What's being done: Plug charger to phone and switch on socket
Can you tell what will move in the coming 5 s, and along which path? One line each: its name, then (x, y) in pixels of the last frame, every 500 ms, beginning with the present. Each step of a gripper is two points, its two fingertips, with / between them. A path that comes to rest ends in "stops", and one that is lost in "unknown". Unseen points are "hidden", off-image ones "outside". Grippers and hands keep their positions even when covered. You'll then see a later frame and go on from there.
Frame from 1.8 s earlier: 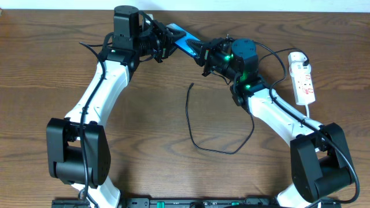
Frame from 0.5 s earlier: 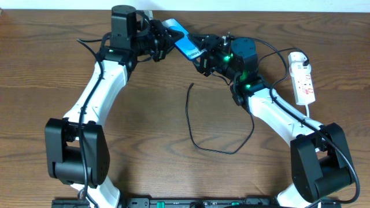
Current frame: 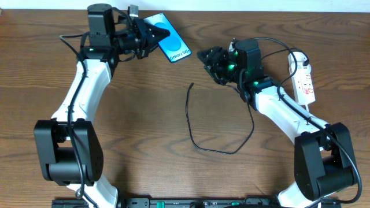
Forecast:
blue-screen Galaxy phone: (167, 38) (161, 40) (160, 44) (160, 47) stops
robot's left gripper: (167, 33)/(167, 32) (162, 36)/(162, 36) (162, 42)/(162, 41) stops
robot's right gripper: (198, 54)/(203, 65) (199, 68)/(209, 74) (195, 75)/(205, 78) (188, 74)/(195, 76) (185, 85)/(193, 88) (183, 91)/(188, 93) (184, 91)/(187, 93) (186, 92)/(186, 92) (183, 89)/(183, 89) (198, 80)/(198, 80) (209, 78)/(209, 78)

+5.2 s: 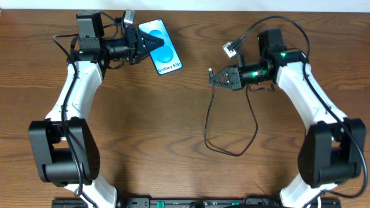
blue-screen Galaxy phone: (160, 47) (162, 44) (168, 39) (175, 41) (175, 39) (172, 35) stops
black charger cable: (245, 104) (242, 104) (239, 104) (238, 103) (237, 103) (237, 103) (236, 102) (235, 101) stops
robot's left gripper: (162, 43)/(162, 42) (164, 41)/(164, 41) (170, 33)/(170, 33) (180, 37)/(180, 37) (181, 33)/(181, 33) (177, 32)/(177, 31) stops
robot's right gripper: (211, 81)/(211, 81) (194, 87)/(194, 87) (191, 86)/(191, 86) (191, 85)/(191, 85) (190, 86)/(190, 86) (190, 85)/(190, 85) (189, 84)/(189, 84) (189, 81)/(189, 81) (188, 78)/(188, 78) (187, 78)/(187, 78) (183, 79)/(183, 79)

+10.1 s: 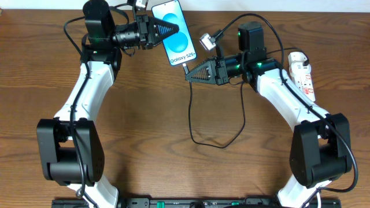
blue-screen Galaxy phone: (174, 33) (174, 33) (174, 33) (175, 33) (175, 33) (175, 32) (175, 32) (175, 32) (175, 31) (176, 34) (176, 46)
robot's left gripper: (178, 29)/(178, 28) (178, 29)/(178, 28) (178, 29)/(178, 28) (179, 29)/(179, 29) (179, 29)/(180, 29) (179, 29)/(179, 29) (179, 29)/(180, 28) (179, 28)/(179, 28) (179, 28)/(179, 28) (181, 30)/(181, 30) (180, 45)/(180, 44)
robot's right gripper: (186, 78)/(186, 78) (188, 76)/(188, 76) (187, 76)/(187, 76) (185, 78)/(185, 78) (185, 78)/(185, 78) (187, 77)/(187, 77) (190, 75)/(190, 75) (188, 74)/(188, 74) (187, 73)/(187, 73) (190, 75)/(187, 75) (210, 71)/(216, 77)

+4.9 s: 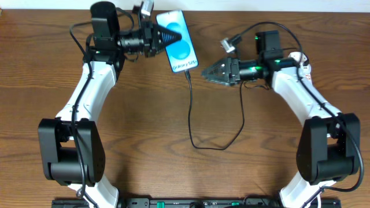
blue-screen Galaxy phone: (177, 41) (173, 62) (171, 70) (170, 75) (170, 80) (168, 83) stops
black charger cable: (233, 102) (230, 110) (232, 113) stops
robot's left gripper: (180, 38)/(181, 37) (173, 58)/(173, 57) (170, 70)/(170, 69) (168, 77)/(168, 76) (165, 78)/(168, 76) (160, 83)/(166, 79) (155, 85)/(165, 78) (148, 86)/(161, 79) (141, 64)/(157, 57) (133, 53)/(156, 44) (132, 53)/(156, 44)
robot's right gripper: (203, 73)/(207, 78) (214, 71)/(225, 75) (218, 73)/(236, 75) (219, 74)/(238, 77) (220, 76)/(239, 78) stops

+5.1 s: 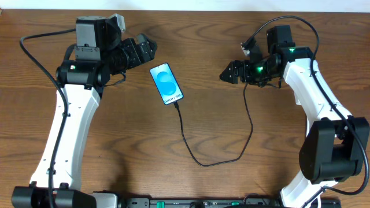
robot's right gripper: (221, 77)/(240, 79) (223, 78)/(240, 80) (235, 79)/(235, 79) (257, 65)/(257, 65) (304, 63)/(304, 63) (325, 66)/(325, 66) (325, 70)/(325, 70) (322, 75)/(322, 75) (320, 74)/(320, 74) (316, 71)/(316, 71) (315, 74)/(315, 74)

